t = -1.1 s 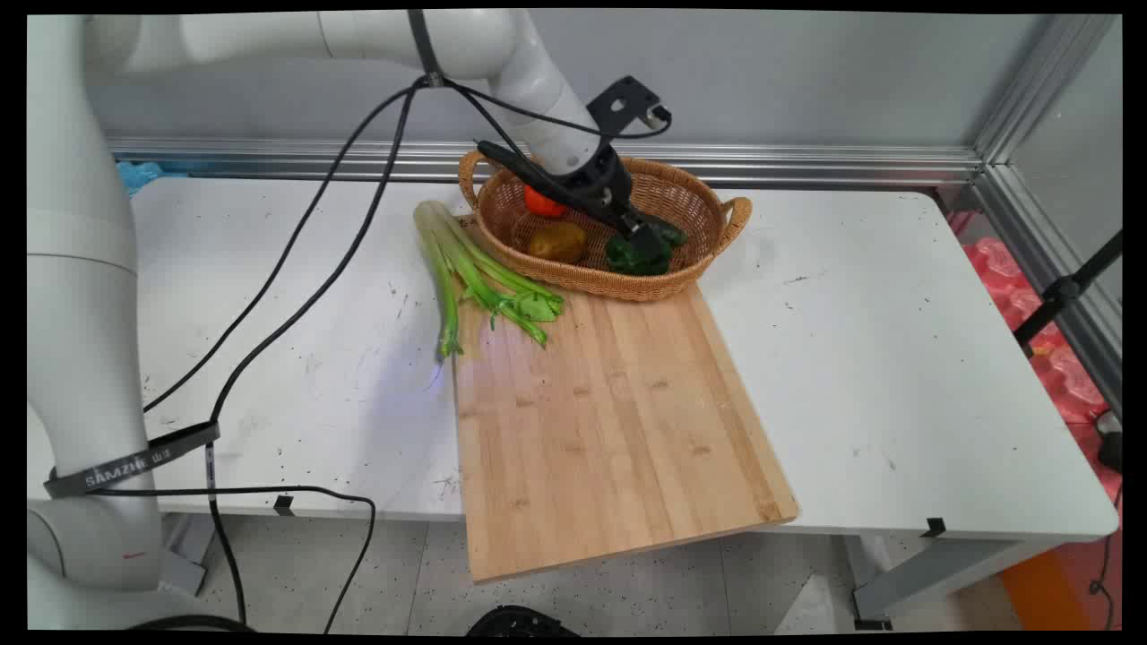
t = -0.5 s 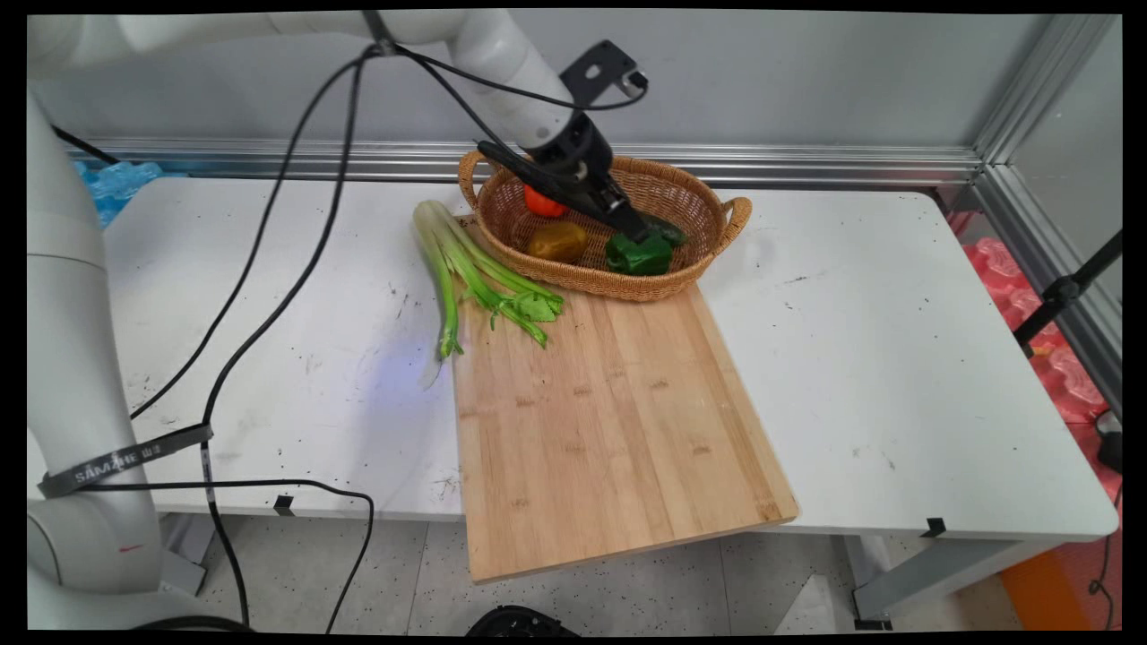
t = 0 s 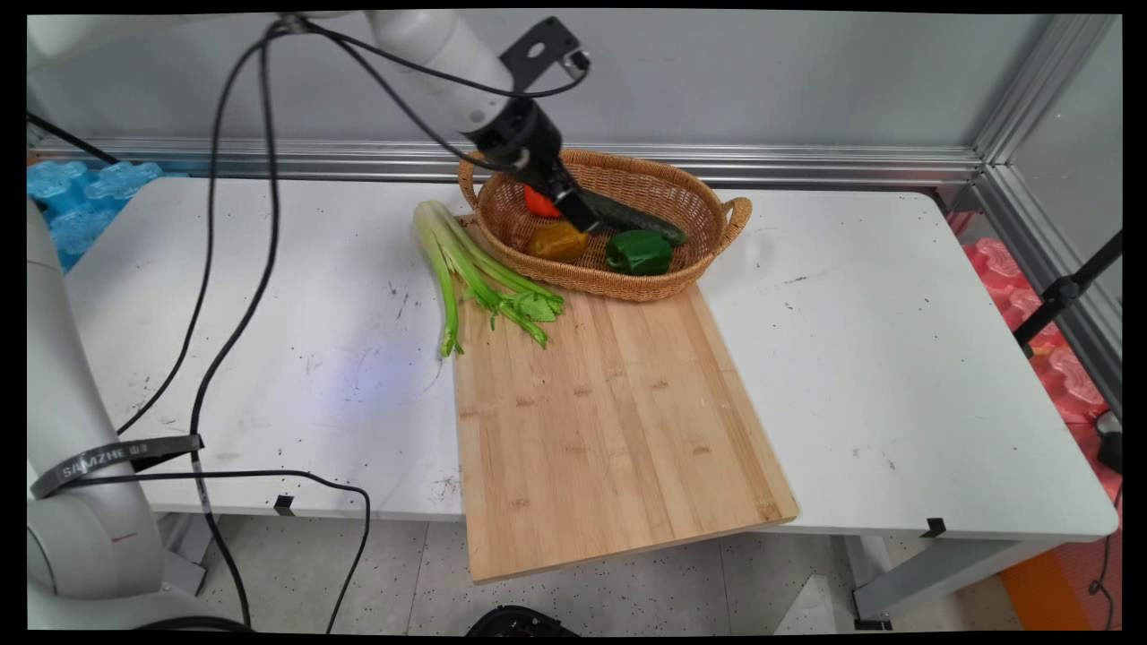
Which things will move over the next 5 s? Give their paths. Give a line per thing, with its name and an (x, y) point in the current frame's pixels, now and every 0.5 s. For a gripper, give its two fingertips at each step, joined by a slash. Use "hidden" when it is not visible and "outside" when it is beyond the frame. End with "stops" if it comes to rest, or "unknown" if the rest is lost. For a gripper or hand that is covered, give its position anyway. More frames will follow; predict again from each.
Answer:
black robot gripper: (593, 229)/(582, 197) (551, 233)/(540, 192) (515, 236)/(507, 187) (483, 239)/(477, 183) (494, 231)/(486, 180) (506, 222)/(495, 177) (527, 219)/(514, 180) (555, 233)/(543, 197) (568, 247)/(555, 213) (571, 253)/(558, 221) (570, 253)/(559, 224)

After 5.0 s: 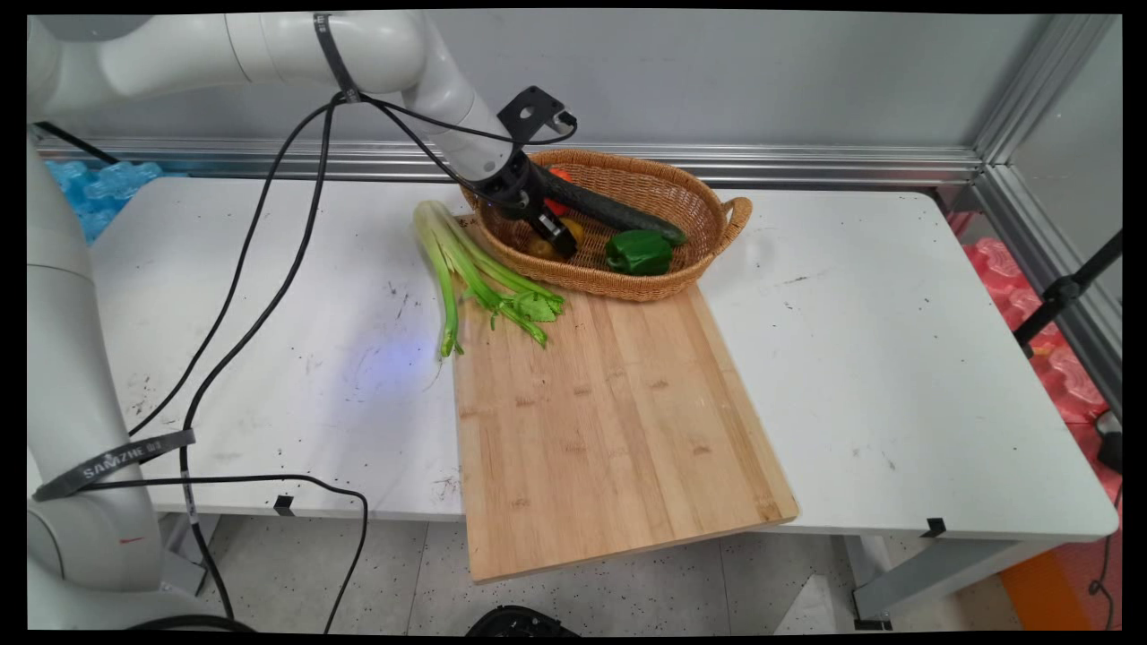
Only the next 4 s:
yellow-brown potato: (554, 240) (550, 225) (543, 198) (535, 176) (541, 176) (568, 203) (604, 245) (636, 287) (668, 330)
black robot gripper: (570, 253)/(559, 224) (566, 238)/(555, 208) (558, 211)/(549, 181) (551, 192)/(542, 160) (554, 196)/(546, 160) (576, 226)/(571, 186) (608, 268)/(606, 225) (639, 310)/(637, 269) (670, 353)/(668, 314)

